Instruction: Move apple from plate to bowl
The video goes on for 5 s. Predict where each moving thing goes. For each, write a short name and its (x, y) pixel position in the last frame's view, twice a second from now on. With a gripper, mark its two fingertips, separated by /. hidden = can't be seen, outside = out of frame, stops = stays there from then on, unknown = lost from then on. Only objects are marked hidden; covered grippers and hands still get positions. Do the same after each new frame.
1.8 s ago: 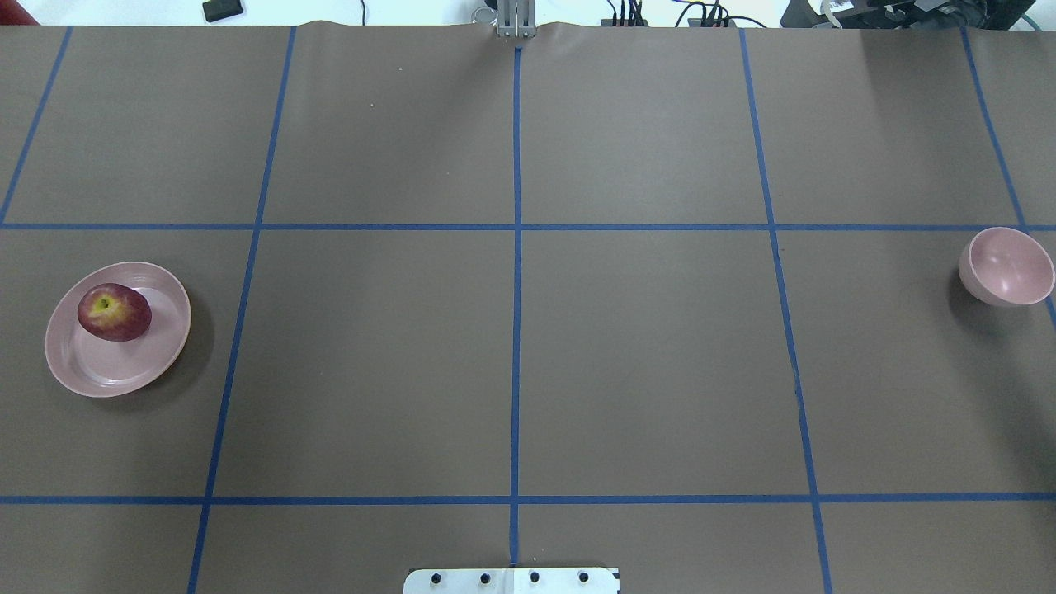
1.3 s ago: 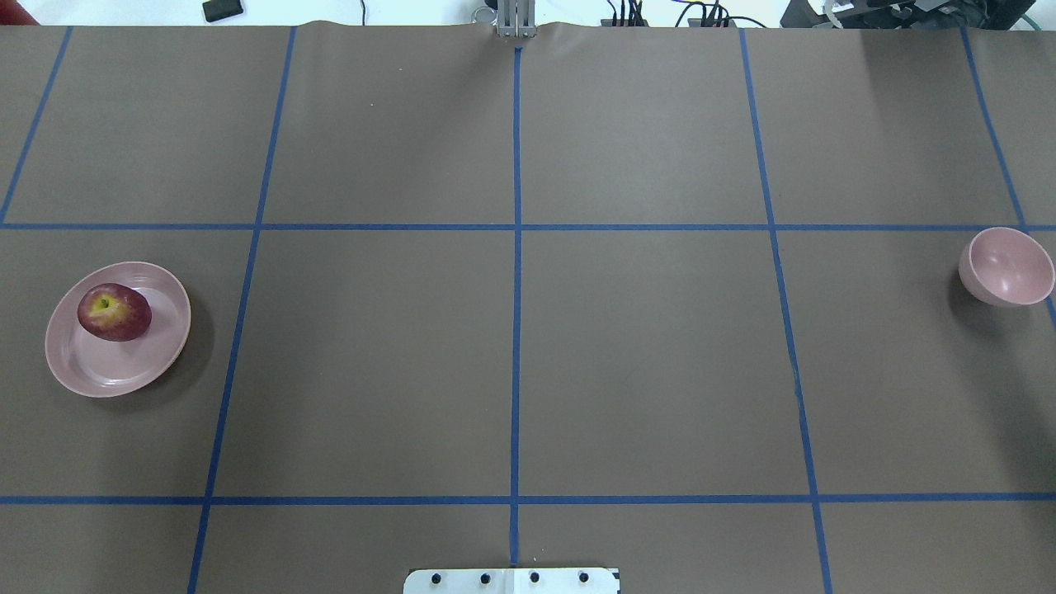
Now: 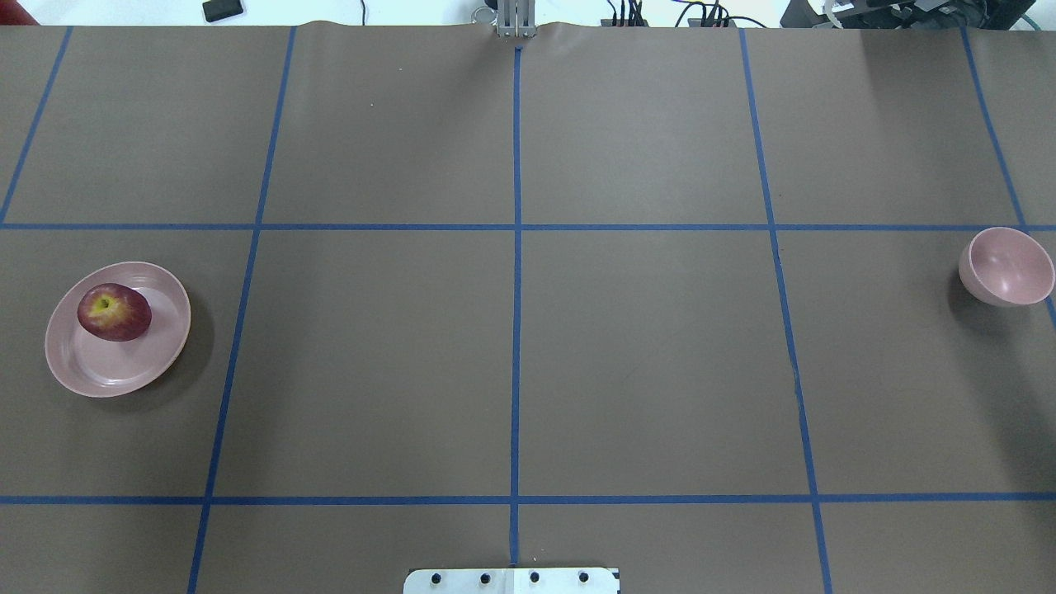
pink bowl: (1006, 267) (1006, 267) (1006, 267) (1006, 267) (1006, 267) (1006, 267) (1006, 267) (998, 260) (839, 231) (699, 235) (568, 249)
robot's left gripper: outside outside outside outside outside outside outside outside outside outside outside/(36, 254)
robot's right gripper: outside outside outside outside (1043, 286)/outside (1034, 290)/outside (1030, 279)/(1050, 265) (1025, 255)/(1027, 253) (886, 229)/(889, 229) (635, 250)/(637, 250) (543, 261)/(546, 262)

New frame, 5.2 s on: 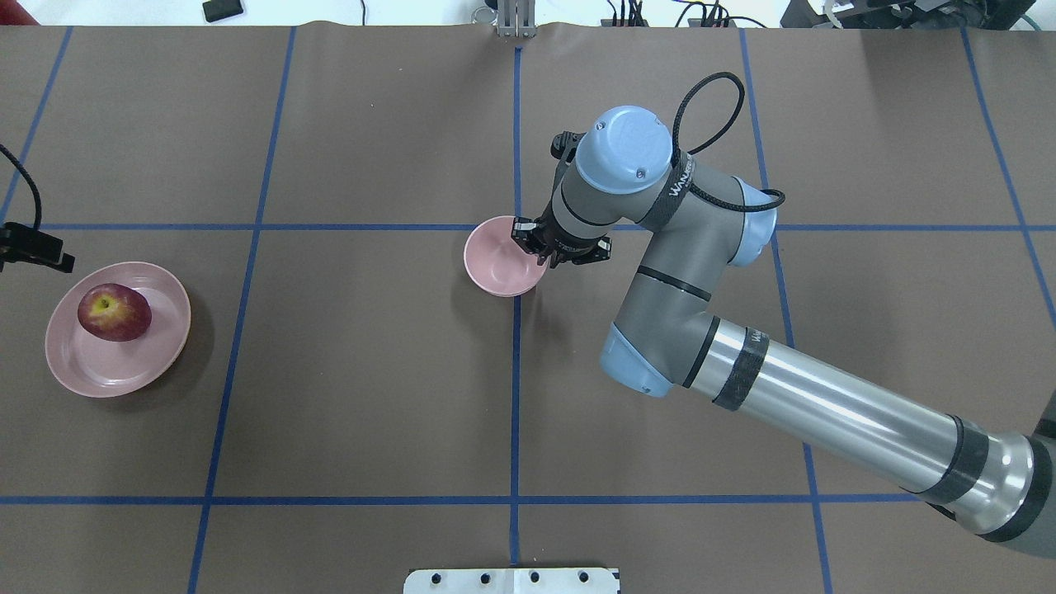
red apple: (114, 312) (113, 312) (113, 312) (129, 308) (230, 286) (331, 265) (459, 242) (506, 252) stops
robot's left gripper: (1, 262)/(65, 263) (54, 285)/(119, 288) (75, 304)/(140, 308) (81, 309)/(141, 313) (119, 303)/(171, 305) (289, 267)/(342, 255) (456, 234)/(507, 217) (484, 259)/(534, 243) (486, 266)/(535, 252) (478, 259)/(536, 242) (392, 276)/(455, 264)
robot's right gripper: (540, 260)/(551, 263) (524, 241)/(558, 249) (571, 217)/(631, 235) (638, 230)/(698, 245) (734, 244)/(794, 253) (877, 259)/(936, 254) (945, 267)/(1004, 257) (949, 269)/(1009, 259) (950, 271)/(1010, 262) (950, 272)/(1009, 263) (966, 263)/(1025, 253)

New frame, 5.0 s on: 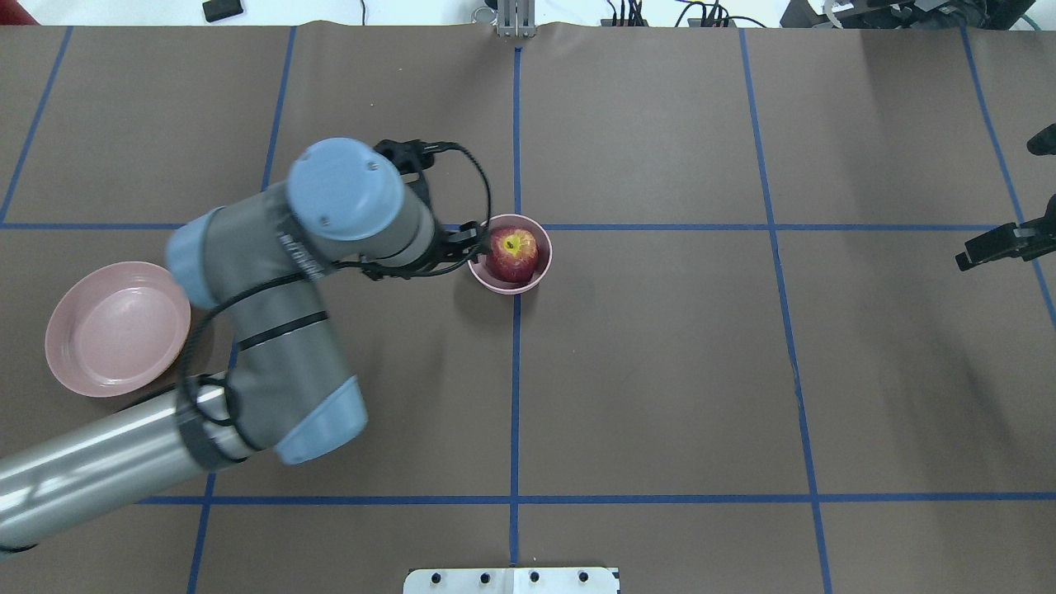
robot's left gripper: (408, 272)/(470, 259) (185, 253)/(252, 260) outside/(39, 248) outside outside stops
robot's right gripper: (962, 264)/(1022, 255) (994, 255)/(1053, 244) (1032, 241)/outside (1041, 238)/outside (1039, 239)/outside (1024, 237)/outside (1022, 240)/outside (1023, 242)/outside (1030, 243)/outside (1031, 237)/outside (1039, 219)/outside

